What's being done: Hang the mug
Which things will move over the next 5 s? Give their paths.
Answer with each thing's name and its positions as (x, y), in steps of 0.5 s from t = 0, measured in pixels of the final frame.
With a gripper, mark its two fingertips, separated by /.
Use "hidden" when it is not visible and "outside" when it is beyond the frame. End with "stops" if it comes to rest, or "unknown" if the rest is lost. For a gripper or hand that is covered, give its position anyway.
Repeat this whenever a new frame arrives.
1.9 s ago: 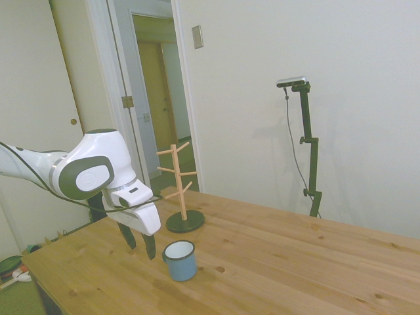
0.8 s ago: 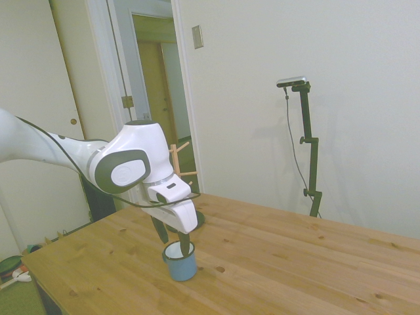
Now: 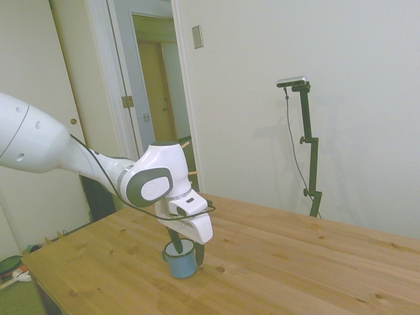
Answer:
blue mug: (180, 259) (180, 259) (178, 258) (181, 255) (178, 235) (173, 198) (167, 182) (162, 167) (158, 154) stops
gripper: (199, 262)/(181, 251) (197, 262)/(184, 254) (193, 261)/(188, 257) (191, 259)/(191, 259) (190, 238)/(190, 238) (184, 198)/(184, 198) (174, 164)/(174, 164) (170, 151)/(170, 151) (169, 151)/(169, 151) stops

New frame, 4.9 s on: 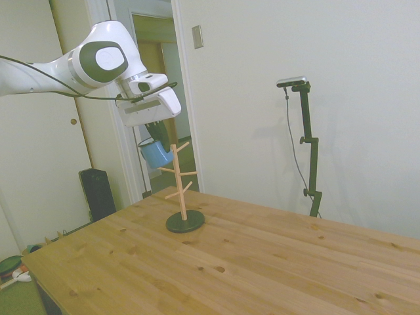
blue mug: (156, 153) (154, 149) (156, 149) (158, 148) (159, 148) (159, 148) (164, 149) (167, 149) (168, 150) stops
gripper: (167, 150)/(167, 150) (165, 146)/(165, 146) (166, 144)/(166, 144) (170, 146)/(170, 146) (172, 146)/(172, 146) (171, 145)/(171, 145) (174, 145)/(174, 145) (179, 147)/(179, 147) (179, 146)/(179, 146) (179, 149)/(179, 149) (179, 150)/(179, 150)

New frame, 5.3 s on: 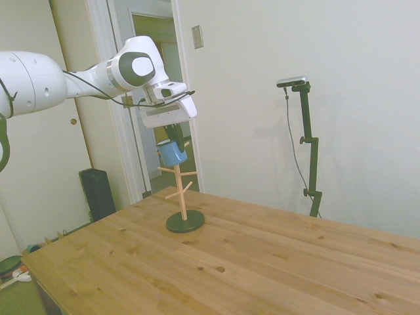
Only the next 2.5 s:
blue mug: (171, 152) (174, 151) (174, 151) (172, 155) (168, 161) (164, 168)

